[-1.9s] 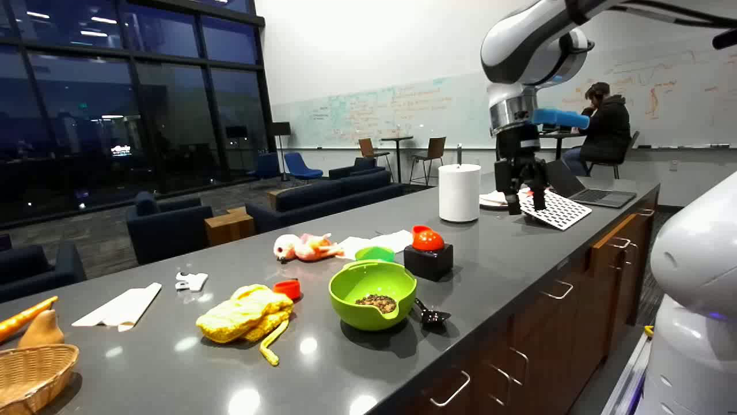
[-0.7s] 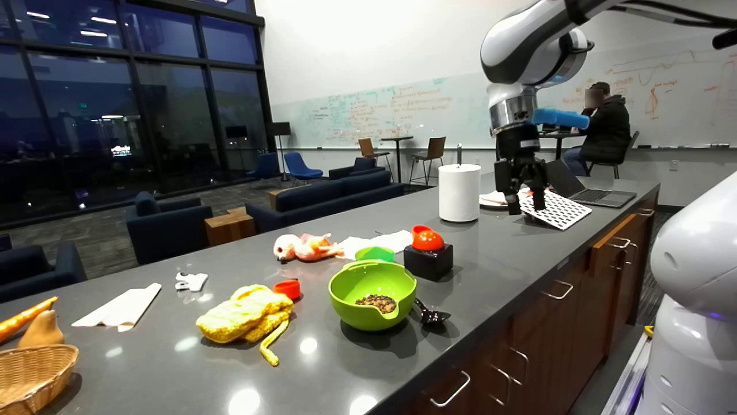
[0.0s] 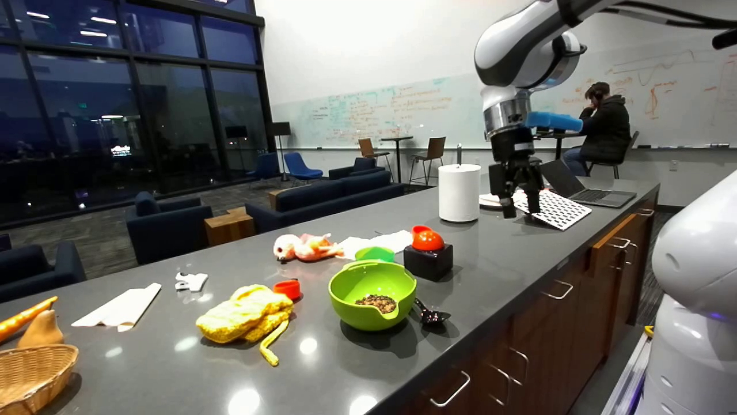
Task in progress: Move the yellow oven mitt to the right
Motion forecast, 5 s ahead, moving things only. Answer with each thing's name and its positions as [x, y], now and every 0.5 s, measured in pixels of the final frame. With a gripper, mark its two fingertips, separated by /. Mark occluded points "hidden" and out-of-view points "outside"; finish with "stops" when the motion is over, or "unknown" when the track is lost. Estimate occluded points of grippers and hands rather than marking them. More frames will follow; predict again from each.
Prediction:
gripper: [533, 214]/[511, 219] [499, 231]/[474, 238] [432, 231]/[407, 239] [360, 230]/[334, 243] [352, 229]/[325, 242] [344, 232]/[319, 246] [301, 233]/[277, 245] [282, 261]/[258, 272] [277, 282]/[253, 291] [279, 298]/[254, 306] [278, 304]/[260, 310]

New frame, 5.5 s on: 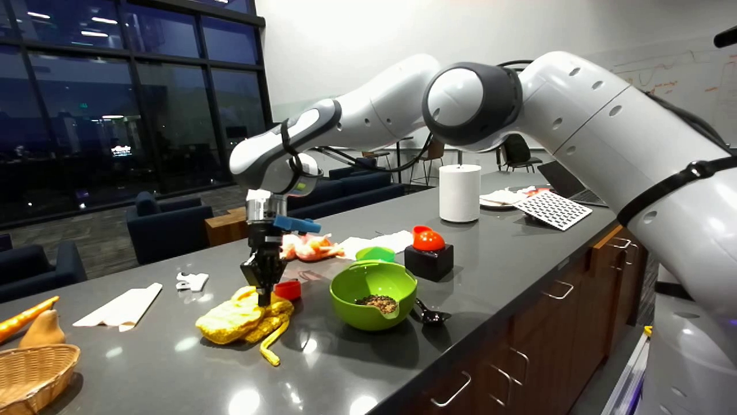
yellow knitted oven mitt: [245, 316] [245, 316] [245, 316] [246, 316] [249, 317] [252, 317] [251, 317] [250, 293] [249, 266] [250, 238] [266, 188]
gripper: [266, 304]/[263, 305] [264, 301]/[260, 302] [272, 301]/[254, 305] [277, 305]/[252, 309] [284, 309]/[258, 316] [288, 307]/[262, 320] [282, 307]/[270, 314] [272, 302]/[270, 303] [256, 263]/[254, 264] [251, 207]/[249, 208] [273, 155]/[270, 156]

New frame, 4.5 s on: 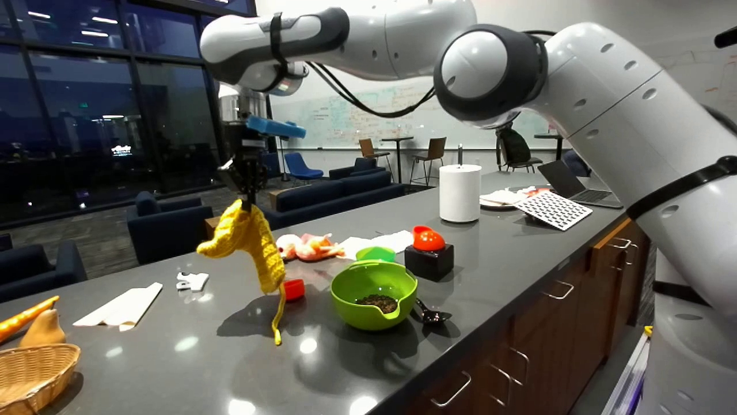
yellow knitted oven mitt: [249, 241] [264, 191] [307, 157] [367, 152] [425, 168] [472, 183] [474, 214] [472, 233] [454, 264] [437, 278] [432, 285]
gripper: [251, 211]/[248, 211] [271, 159]/[268, 159] [315, 115]/[313, 116] [375, 121]/[372, 123] [431, 135]/[429, 136] [477, 146]/[475, 148] [483, 177]/[481, 179] [479, 196]/[476, 198] [452, 226]/[449, 227] [412, 250]/[409, 251] [385, 249]/[371, 256]

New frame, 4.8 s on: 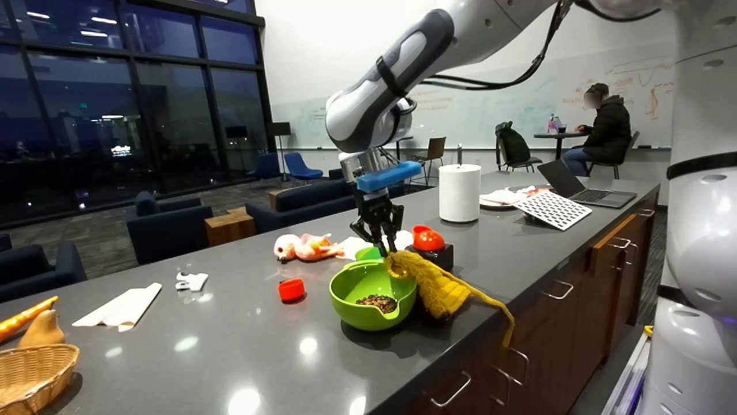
gripper: [393, 253]/[385, 256] [385, 238]/[362, 249] [412, 218]/[377, 231] [413, 235]/[377, 245] [412, 235]/[377, 245] [437, 238]/[402, 248] [467, 254]/[431, 259] [475, 279]/[436, 281] [482, 293]/[443, 293] [483, 307]/[451, 307] [468, 305]/[458, 306]

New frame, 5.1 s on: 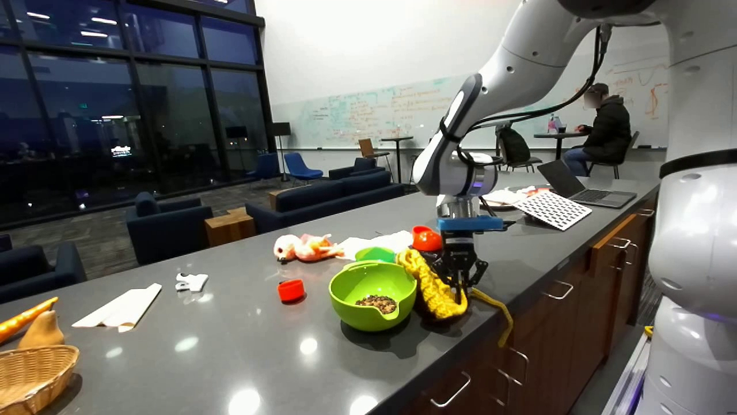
yellow knitted oven mitt: [434, 287] [452, 282] [464, 267] [462, 249] [460, 236] [465, 231] [478, 235] [491, 247] [495, 260] stops
gripper: [466, 305]/[459, 305] [471, 279]/[469, 279] [477, 233]/[475, 233] [470, 208]/[469, 209] [461, 190]/[459, 191] [472, 179]/[470, 179] [482, 185]/[480, 186] [494, 202]/[492, 203] [498, 222]/[496, 222] [480, 243]/[479, 243] [484, 237]/[482, 238]

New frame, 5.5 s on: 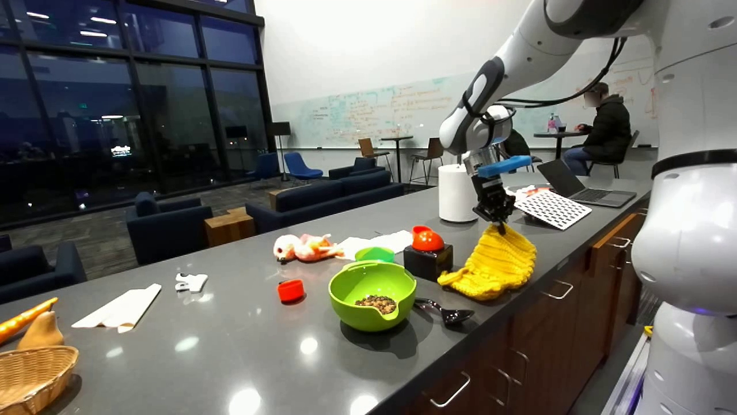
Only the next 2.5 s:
gripper: [505, 233]/[504, 234] [514, 243]/[506, 246] [515, 232]/[494, 239] [490, 202]/[465, 211] [457, 201]/[429, 207] [426, 205]/[396, 211]

